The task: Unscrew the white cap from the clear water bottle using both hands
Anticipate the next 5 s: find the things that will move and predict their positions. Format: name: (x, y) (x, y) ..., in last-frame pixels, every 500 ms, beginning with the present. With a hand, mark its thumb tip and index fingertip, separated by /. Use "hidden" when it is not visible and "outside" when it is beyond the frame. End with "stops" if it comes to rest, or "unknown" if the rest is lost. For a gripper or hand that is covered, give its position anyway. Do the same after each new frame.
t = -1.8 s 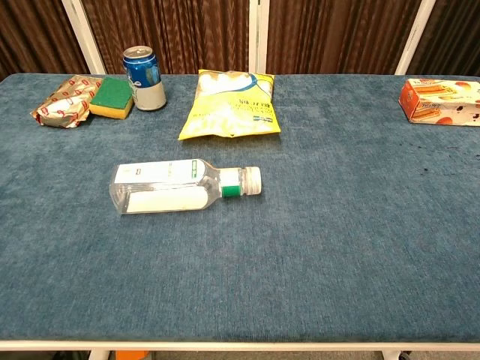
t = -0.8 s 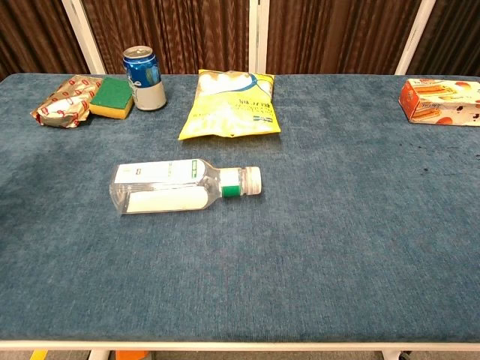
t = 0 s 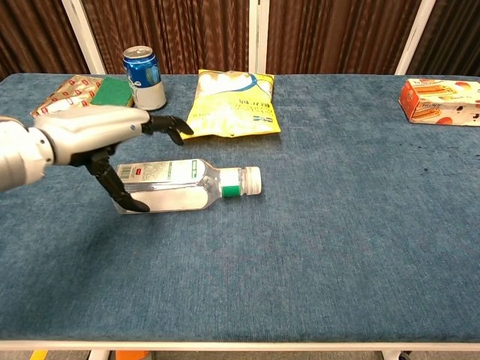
clear plastic bottle: (175, 186) (175, 186) (180, 176) (219, 137) (236, 122) (241, 116) stops
white bottle cap: (253, 181) (253, 181) (258, 167) (311, 106) (334, 80) (341, 70) (338, 71) (337, 73) (338, 70) (339, 76) (342, 70)
left robot hand: (149, 209)/(193, 133) (156, 207)/(187, 152) (163, 197)/(181, 151) (192, 166)/(209, 110) (209, 153)/(224, 93) (215, 146)/(229, 86) stops
right robot hand: outside outside outside (474, 86)/(424, 36) (421, 103)/(377, 47) (381, 114)/(340, 53) (382, 113)/(334, 52) (385, 111)/(332, 54) (387, 112)/(339, 54) (386, 114)/(334, 57) (388, 109)/(339, 50)

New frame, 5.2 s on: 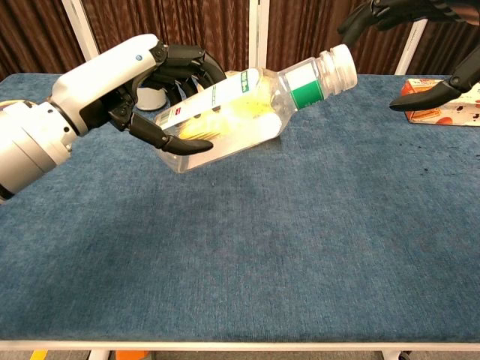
clear plastic bottle: (239, 113) (239, 115) (239, 115) (239, 115) (240, 106) (241, 105) (239, 103) (237, 102) (235, 100) (231, 104) (183, 155)
white bottle cap: (343, 67) (343, 70) (342, 71) (343, 69) (347, 54) (347, 50) (343, 49) (342, 48) (341, 43) (345, 31) (389, 69)
left robot hand: (213, 146)/(228, 84) (213, 147)/(227, 85) (212, 147)/(227, 85) (213, 146)/(227, 85) (214, 139)/(227, 76) (215, 138)/(227, 75) (213, 136)/(224, 74) (212, 135)/(223, 72) (210, 133)/(222, 70) (203, 137)/(215, 76) (160, 177)/(181, 131)
right robot hand: (389, 106)/(342, 47) (385, 112)/(335, 52) (384, 111)/(331, 52) (385, 106)/(332, 49) (385, 85)/(337, 31) (370, 67)/(332, 25) (359, 69)/(326, 31) (356, 62)/(329, 28) (354, 60)/(330, 24) (360, 49)/(334, 13) (403, 84)/(379, 51)

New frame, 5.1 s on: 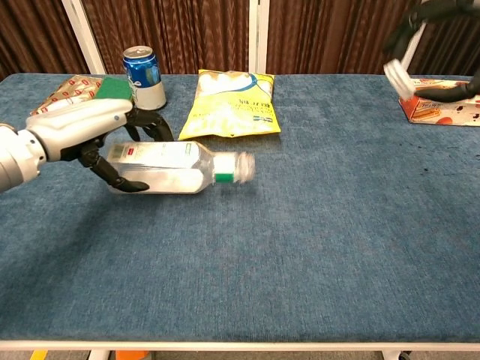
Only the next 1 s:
white bottle cap: (399, 79) (380, 151) (362, 179)
left robot hand: (149, 187)/(173, 145) (98, 141)/(109, 82) outside
right robot hand: (414, 93)/(390, 61) (393, 159)/(375, 137) (408, 162)/(385, 113)

